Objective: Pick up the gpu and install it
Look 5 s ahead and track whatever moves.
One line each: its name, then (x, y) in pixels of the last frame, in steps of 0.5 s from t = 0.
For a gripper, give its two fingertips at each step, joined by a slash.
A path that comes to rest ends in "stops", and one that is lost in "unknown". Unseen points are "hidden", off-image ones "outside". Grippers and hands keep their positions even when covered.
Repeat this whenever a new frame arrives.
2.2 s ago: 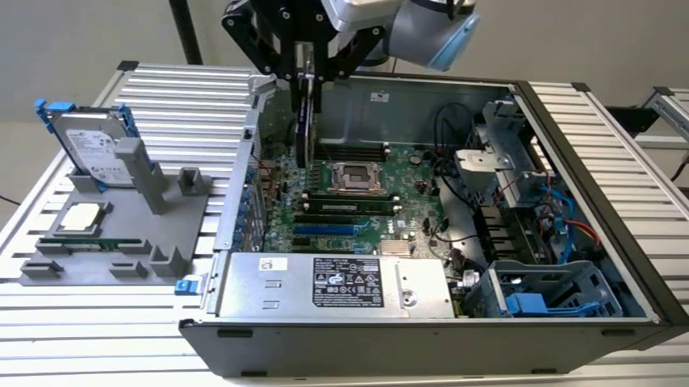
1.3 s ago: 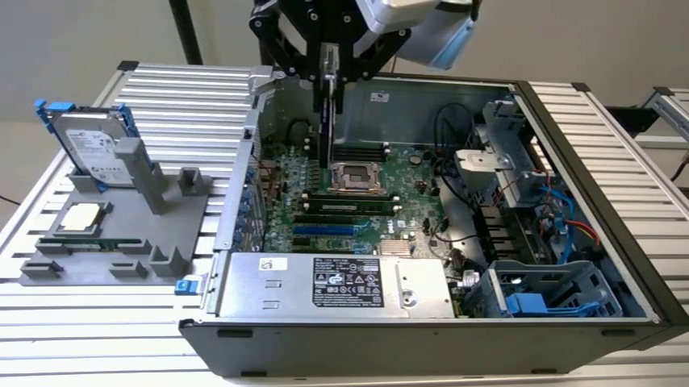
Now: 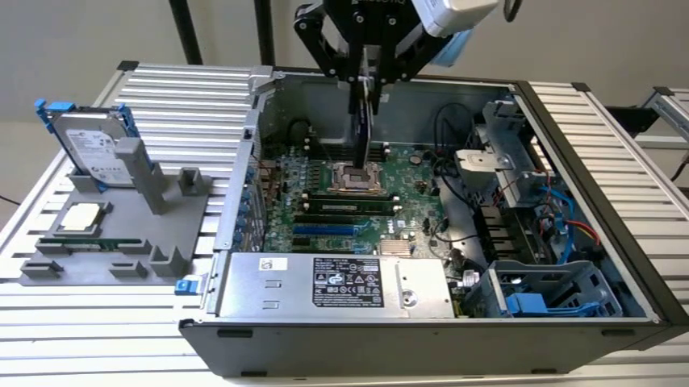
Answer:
graphics card with black cooler: (364, 110) (374, 110) (385, 110) (395, 111) (402, 111) stops
gripper: (363, 110)/(363, 110) (375, 110)/(375, 110) (386, 111)/(386, 111) (397, 111)/(397, 111) stops

